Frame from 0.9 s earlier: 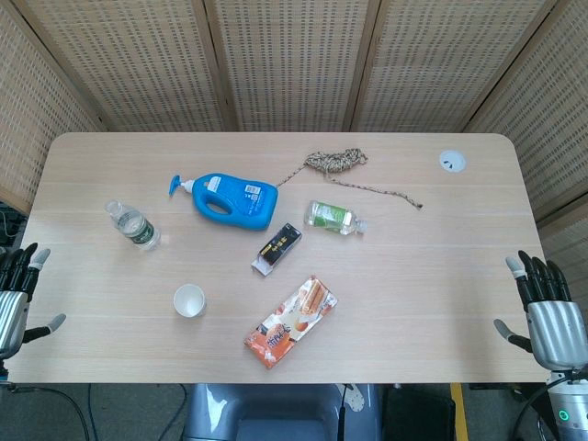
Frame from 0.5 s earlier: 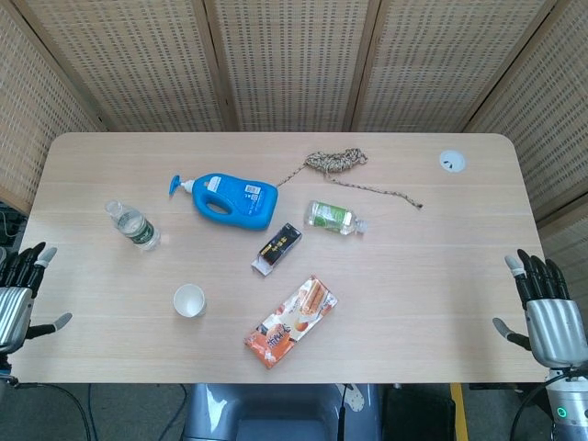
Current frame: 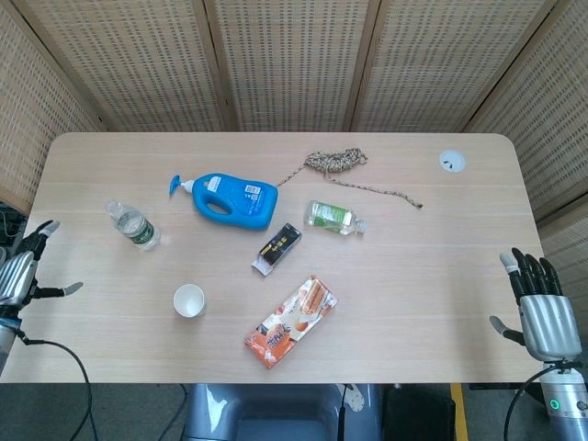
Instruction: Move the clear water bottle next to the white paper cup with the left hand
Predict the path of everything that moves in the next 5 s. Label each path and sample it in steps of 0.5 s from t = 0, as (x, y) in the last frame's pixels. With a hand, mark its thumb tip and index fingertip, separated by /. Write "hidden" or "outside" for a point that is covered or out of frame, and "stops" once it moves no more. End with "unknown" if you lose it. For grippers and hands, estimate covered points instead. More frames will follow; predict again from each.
clear water bottle with dark green label: (134, 226) (134, 226) (134, 226) (136, 225) (136, 223) (131, 216) (113, 217) (105, 253) (116, 271) (125, 277) (130, 278)
left robot hand: (82, 284)/(59, 222) (120, 253)/(93, 200) (142, 246)/(116, 196) (153, 236)/(131, 195) (153, 230)/(142, 205) (148, 226)/(144, 206) (129, 229)/(117, 200) (114, 269)/(115, 234) (121, 288)/(131, 252) (127, 293)/(140, 258) (130, 293)/(147, 259)

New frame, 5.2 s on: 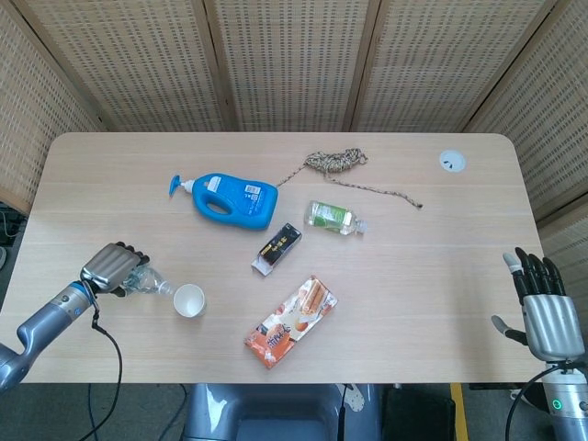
clear water bottle with dark green label: (131, 277) (131, 272) (132, 268) (134, 264) (134, 260) (145, 247) (161, 231) (170, 240) (169, 246) stops
left robot hand: (130, 292)/(149, 258) (130, 289)/(150, 255) (131, 286)/(152, 253) (133, 282)/(150, 248) (136, 277)/(145, 240) (152, 263)/(157, 232) (174, 246)/(176, 224) (182, 252)/(185, 231) (183, 260)/(178, 218) (168, 263)/(153, 205) (130, 268)/(114, 204)

